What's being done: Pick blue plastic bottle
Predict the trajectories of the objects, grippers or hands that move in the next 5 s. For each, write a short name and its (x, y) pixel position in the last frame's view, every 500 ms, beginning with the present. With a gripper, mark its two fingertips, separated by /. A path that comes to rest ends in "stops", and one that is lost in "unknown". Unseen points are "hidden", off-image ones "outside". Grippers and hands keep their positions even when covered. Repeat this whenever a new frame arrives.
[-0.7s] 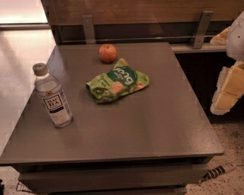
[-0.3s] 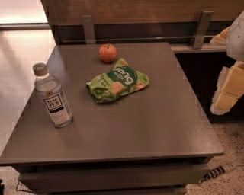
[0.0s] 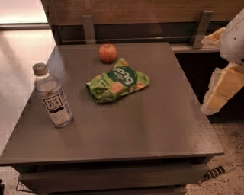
clear plastic tea bottle: (53, 97) (53, 97) (53, 97) (53, 97) (53, 97) (53, 97) (53, 97) (53, 97) (53, 97) (52, 97) (47, 97)
robot gripper: (206, 112)/(203, 42) (177, 116)/(175, 50) (147, 116)/(146, 54) (123, 115)/(124, 55) (120, 113)/(123, 55) (100, 108)/(106, 49) (82, 107)/(91, 50) (66, 110)/(79, 56) (51, 117)/(67, 64) (35, 116)/(53, 71) (26, 110)/(42, 77)

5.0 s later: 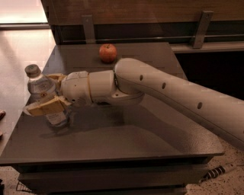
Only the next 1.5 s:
clear plastic tea bottle: (47, 97) (46, 96) (44, 95) (43, 94)
robot gripper: (26, 110)/(42, 77) (25, 108)/(39, 77) (24, 105)/(37, 77) (23, 103)/(35, 77)

